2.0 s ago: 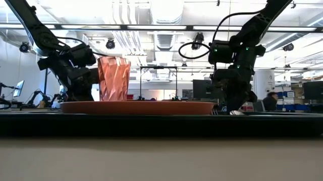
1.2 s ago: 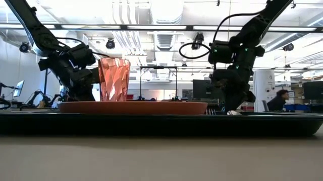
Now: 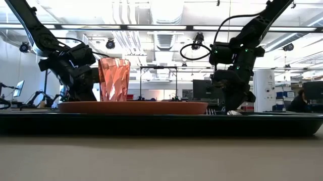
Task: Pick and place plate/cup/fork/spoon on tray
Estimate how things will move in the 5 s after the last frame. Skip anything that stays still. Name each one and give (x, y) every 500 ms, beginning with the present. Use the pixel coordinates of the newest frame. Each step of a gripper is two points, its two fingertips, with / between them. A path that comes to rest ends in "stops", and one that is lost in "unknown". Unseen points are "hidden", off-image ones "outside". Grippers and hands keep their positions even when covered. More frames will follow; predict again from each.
black tray: (158, 124) (165, 124) (169, 124) stops
orange plate: (133, 109) (138, 109) (142, 109) stops
robot's left gripper: (100, 107)/(100, 107) (100, 107)/(100, 107) (100, 106)/(100, 106) (101, 103)/(101, 103) (93, 44)/(93, 44) outside outside outside (61, 2)/(61, 2) stops
robot's right gripper: (227, 115)/(227, 115) (231, 116)/(231, 116) (231, 117)/(231, 117) (220, 103)/(220, 103) (197, 48)/(197, 48) (197, 4)/(197, 4) outside (226, 19)/(226, 19) (233, 35)/(233, 35) (233, 14)/(233, 14) outside

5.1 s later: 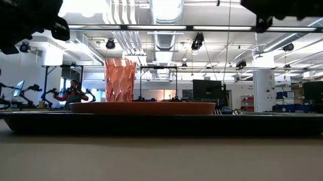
robot's left gripper: (62, 3)/(62, 3) (60, 4)/(60, 4) (65, 15)/(65, 15) (70, 26)/(70, 26) (62, 17)/(62, 17) (64, 21)/(64, 21) (61, 46)/(61, 46) (76, 60)/(76, 60) stops
robot's right gripper: outside (270, 14)/(270, 14) (276, 33)/(276, 33) (275, 36)/(275, 36) (274, 33)/(274, 33) (274, 32)/(274, 32) (275, 34)/(275, 34) (275, 40)/(275, 40) (273, 44)/(273, 44) stops

